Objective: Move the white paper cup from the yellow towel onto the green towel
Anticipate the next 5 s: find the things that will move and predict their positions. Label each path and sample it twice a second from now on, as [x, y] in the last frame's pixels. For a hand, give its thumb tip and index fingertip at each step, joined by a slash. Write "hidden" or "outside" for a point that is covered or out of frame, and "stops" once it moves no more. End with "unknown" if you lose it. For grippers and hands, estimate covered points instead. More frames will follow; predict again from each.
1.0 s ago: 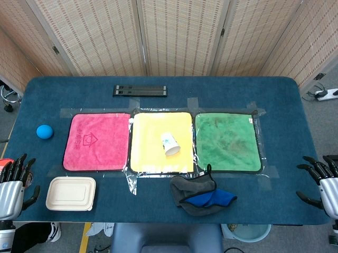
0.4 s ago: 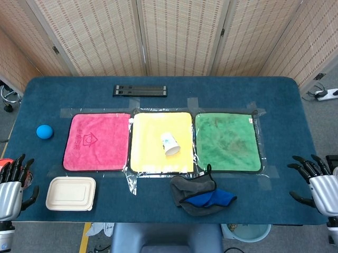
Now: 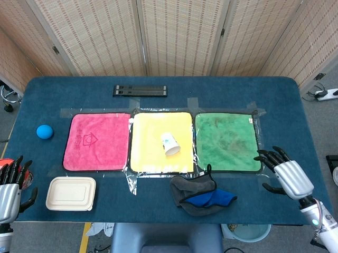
white paper cup: [170, 144] [170, 144] [170, 144] hidden hidden hidden hidden hidden hidden [185, 136] hidden
left robot hand: [36, 188]/[31, 161] [32, 190]/[27, 164] [30, 192]/[25, 167] [27, 195]/[23, 169] [25, 197]/[20, 171] [23, 197]/[18, 172] [23, 197]/[18, 172] [23, 198]/[18, 172] [24, 198]/[18, 173] [24, 198]/[19, 172] [21, 201]/[15, 177]
right robot hand: [262, 184]/[253, 159] [222, 172]/[204, 151] [190, 166]/[173, 149] [168, 158]/[157, 150] [164, 153]/[153, 144] [162, 154]/[152, 147] [164, 154]/[154, 147] [169, 154]/[160, 146] [181, 152]/[172, 144] [191, 148]/[181, 137] [177, 142]/[169, 132]

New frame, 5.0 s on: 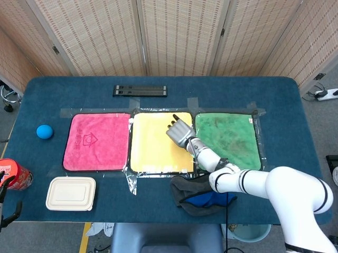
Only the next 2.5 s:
white paper cup: hidden hidden [206, 143] [215, 144] stops
left robot hand: [21, 201]/[15, 177] [21, 202]/[15, 177] [23, 202]/[18, 176] [24, 201]/[19, 175] [26, 198]/[21, 173] [30, 192]/[26, 167]
right robot hand: [177, 142]/[168, 132] [180, 148]/[172, 139] [202, 150]/[193, 139] [222, 152]/[211, 138] [240, 157]/[225, 139] [266, 166]/[253, 146]

